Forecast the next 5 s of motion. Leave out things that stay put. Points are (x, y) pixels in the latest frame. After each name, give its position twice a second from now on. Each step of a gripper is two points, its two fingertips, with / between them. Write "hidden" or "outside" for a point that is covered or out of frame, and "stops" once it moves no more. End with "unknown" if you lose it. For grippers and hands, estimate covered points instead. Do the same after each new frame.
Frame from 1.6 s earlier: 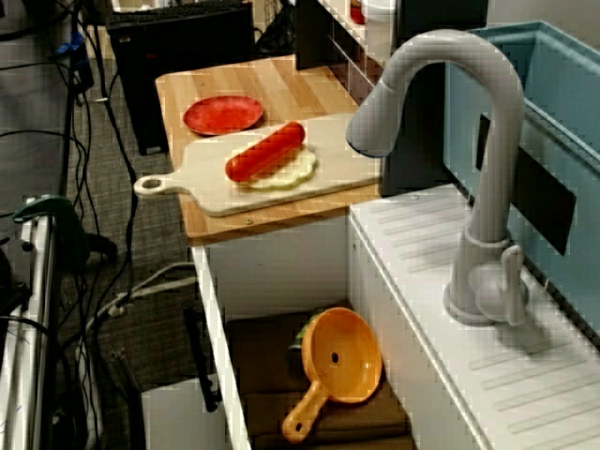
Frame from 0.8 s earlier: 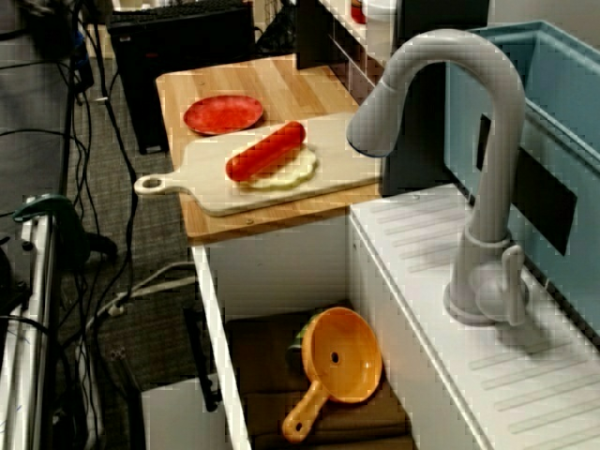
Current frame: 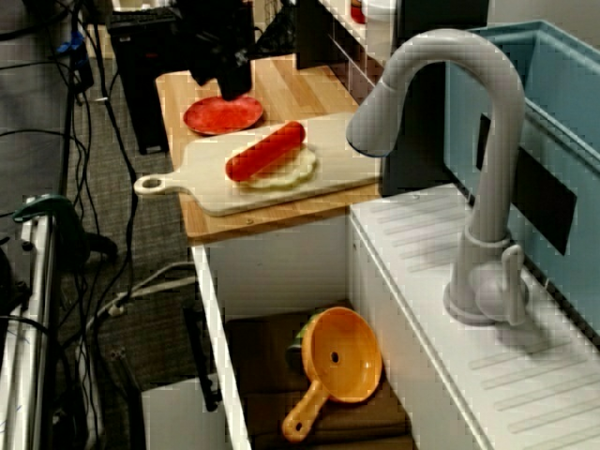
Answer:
red toy sausage: (265, 151) (265, 151) (265, 151) (264, 151) (262, 151) (262, 152) (246, 130) (225, 102) (219, 87) (216, 74) (215, 71)
black robot gripper: (202, 82)/(233, 98) (224, 106)/(255, 122) (237, 119)/(269, 135) (238, 128)/(271, 144) (240, 145)/(275, 159) (251, 151)/(280, 164) (237, 129)/(262, 141) (216, 101)/(241, 113) (210, 86)/(234, 98) (207, 74)/(230, 85) (205, 71)/(228, 82)

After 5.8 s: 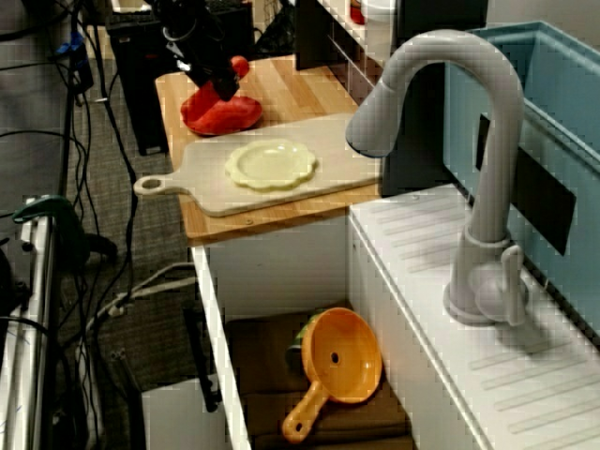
red toy sausage: (215, 90) (214, 101) stops
black robot gripper: (205, 88)/(228, 99) (205, 92)/(229, 102) (202, 89)/(232, 100) (192, 79)/(221, 89) (182, 68)/(211, 78) (183, 59)/(213, 70) (201, 53)/(232, 67) (222, 86)/(252, 102) (217, 116)/(246, 135) (192, 128)/(216, 148) (181, 144)/(205, 164)

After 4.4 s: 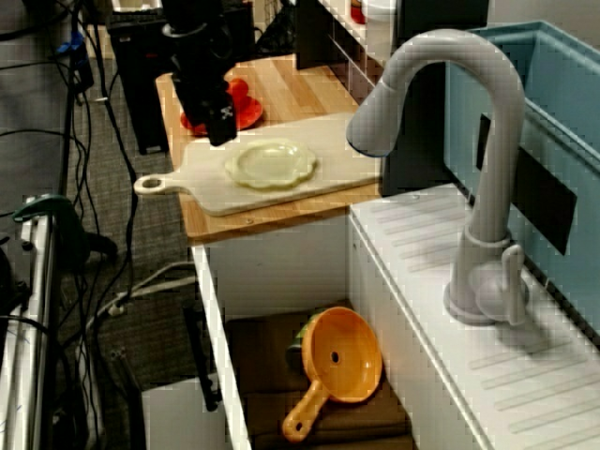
pale yellow scalloped plate: (271, 164) (271, 164) (271, 164) (271, 164) (271, 164) (271, 164) (273, 163) (276, 162) (275, 161) (275, 159) (281, 154)
black robot gripper: (196, 125)/(220, 144) (180, 142)/(203, 162) (187, 152)/(211, 172) (203, 166)/(228, 187) (203, 169)/(228, 191) (199, 171)/(223, 194) (209, 178)/(222, 190) (215, 180)/(223, 185) (223, 178)/(231, 182) (234, 176)/(242, 179) (247, 172)/(255, 175)

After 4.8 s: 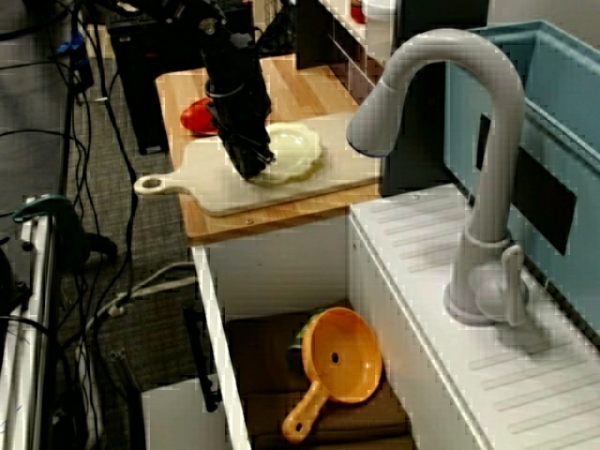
black robot gripper: (245, 174)/(252, 177) (251, 169)/(258, 171) (256, 163)/(264, 165) (265, 158)/(273, 161) (275, 157)/(283, 158) (283, 157)/(291, 158) (291, 157)/(298, 159) (301, 155)/(308, 158) (309, 149)/(317, 152) (289, 142)/(307, 151) (269, 136)/(297, 151)

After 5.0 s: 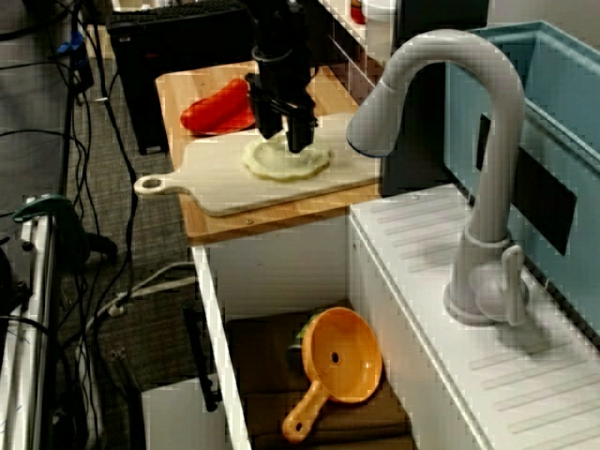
red toy sausage: (215, 105) (215, 105) (215, 105) (215, 105) (215, 105) (215, 105) (214, 103) (213, 100) (211, 97) (216, 95) (224, 93)
black robot gripper: (269, 136)/(297, 151) (243, 120)/(271, 135) (217, 104)/(246, 120) (203, 95)/(233, 110) (199, 91)/(228, 105) (194, 86)/(224, 100) (195, 88)/(223, 102) (197, 92)/(223, 105) (199, 95)/(223, 108) (204, 95)/(228, 109) (212, 94)/(236, 107)

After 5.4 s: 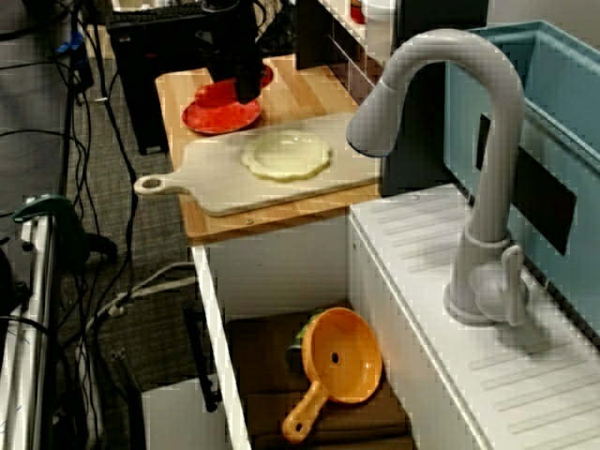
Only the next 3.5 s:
red toy sausage: (234, 87) (244, 95) (250, 109) (257, 118) (272, 132) (270, 138) (249, 134) (207, 124)
black robot gripper: (223, 89)/(247, 102) (233, 97)/(256, 111) (239, 112)/(262, 127) (245, 120)/(270, 135) (260, 134)/(285, 149) (254, 130)/(287, 146) (244, 119)/(280, 132) (232, 105)/(271, 113)

